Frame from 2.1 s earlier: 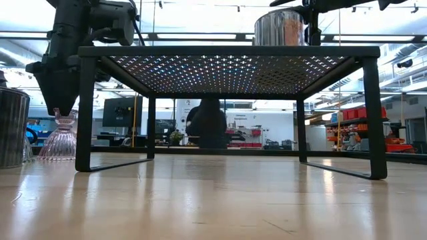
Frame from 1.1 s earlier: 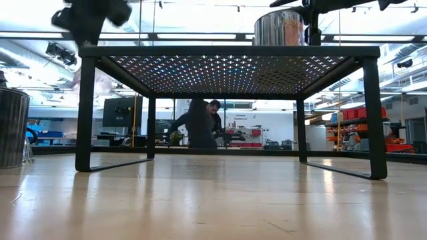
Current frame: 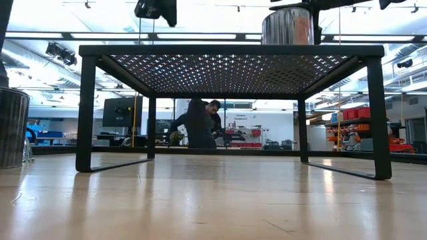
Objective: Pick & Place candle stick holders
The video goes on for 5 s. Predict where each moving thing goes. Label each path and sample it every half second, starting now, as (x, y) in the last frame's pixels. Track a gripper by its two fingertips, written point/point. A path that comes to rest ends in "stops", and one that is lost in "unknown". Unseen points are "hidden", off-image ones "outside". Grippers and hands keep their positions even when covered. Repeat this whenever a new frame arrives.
robot's left gripper: (173, 25)/(173, 24) (186, 25)/(186, 24) (202, 47)/(204, 44) (205, 54)/(213, 46) (197, 69)/(205, 62) (197, 64)/(204, 54) (203, 76)/(209, 66) (208, 78)/(214, 67) (213, 79)/(219, 68) (221, 83)/(226, 72) (224, 77)/(224, 76)
robot's right gripper: (270, 2)/(270, 8) (270, 4)/(270, 10) (271, 1)/(271, 7) (272, 3)/(272, 8) outside/(275, 0) outside/(275, 5) outside/(271, 2) outside stops

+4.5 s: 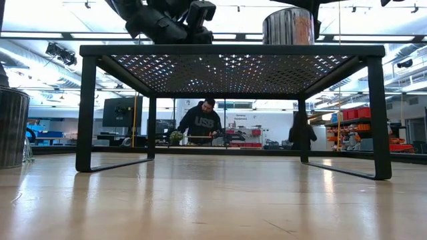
pink glass candlestick holder: hidden hidden hidden hidden (202, 33) (200, 48) hidden hidden hidden (215, 45) hidden
robot's left gripper: (221, 83)/(226, 72) (224, 77)/(224, 76) (223, 73)/(223, 72) (199, 64)/(199, 63) (177, 26)/(178, 25) (185, 45)/(185, 45) (199, 48)/(199, 48) (200, 52)/(200, 52) (200, 53)/(200, 53) (206, 44)/(206, 43) (207, 38)/(207, 37)
robot's right gripper: outside outside outside/(271, 0) outside/(271, 1) outside/(271, 1) outside/(270, 1) outside/(270, 2) outside/(269, 5) (269, 1)/(270, 6) (270, 4)/(270, 9) (270, 5)/(270, 10)

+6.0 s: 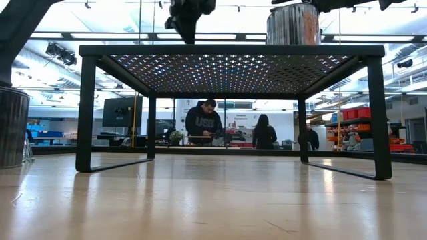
pink glass candlestick holder: hidden hidden hidden (195, 53) (204, 51) (213, 52) (220, 53) stops
robot's left gripper: (192, 47)/(192, 47) (158, 65)/(158, 64) (167, 66)/(167, 65) (186, 58)/(186, 57) (192, 53)/(192, 53) (185, 44)/(185, 43) (211, 36)/(212, 35) (216, 35)/(216, 34) (125, 32)/(126, 32) (15, 61)/(16, 61) outside

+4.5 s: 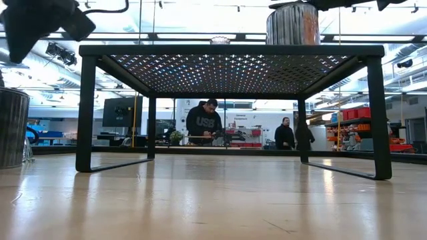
pale green glass candlestick holder: (19, 139) (19, 139) (19, 139) (19, 138) (20, 138) (21, 135) (34, 95) (103, 35) (151, 31) (168, 39) (176, 44)
robot's left gripper: (15, 61)/(16, 61) outside (11, 102)/(15, 101) (16, 103)/(18, 103) (18, 104)/(20, 103) (3, 115)/(4, 115) (22, 76)/(22, 76) (94, 12)/(95, 10) (148, 17)/(148, 15) (163, 38)/(164, 37) (171, 38)/(172, 34)
robot's right gripper: (270, 1)/(270, 6) (270, 3)/(270, 8) (269, 4)/(270, 9) (270, 4)/(270, 9) (270, 4)/(270, 9) (269, 5)/(270, 11) (269, 5)/(270, 11) (269, 6)/(270, 11) (269, 7)/(270, 12) (270, 9)/(270, 14) (270, 10)/(271, 16)

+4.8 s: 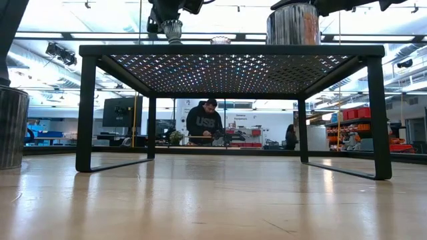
pale green glass candlestick holder: (175, 43) (177, 46) (180, 49) stops
robot's left gripper: (170, 37)/(171, 35) (174, 38)/(176, 34) (178, 39)/(180, 35) (151, 4)/(152, 0) (42, 10)/(43, 9) (75, 12)/(78, 9) (53, 11)/outside outside/(2, 3) outside/(7, 30) outside/(14, 42) outside
robot's right gripper: (270, 10)/(271, 16) (270, 10)/(271, 16) (270, 10)/(271, 16) (271, 12)/(271, 17) (272, 6)/(272, 12) outside outside outside outside stops

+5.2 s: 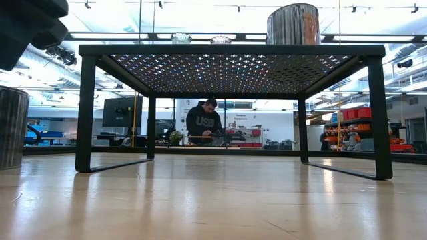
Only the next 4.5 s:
ribbed silver cylindrical holder: (5, 128) (5, 128) (7, 129) (10, 129) (3, 90) (41, 52) (90, 17) (159, 10) (210, 16) (224, 16)
robot's left gripper: outside/(3, 72) outside outside outside outside outside outside (147, 8)/outside (191, 32)/(224, 1) (198, 33)/outside

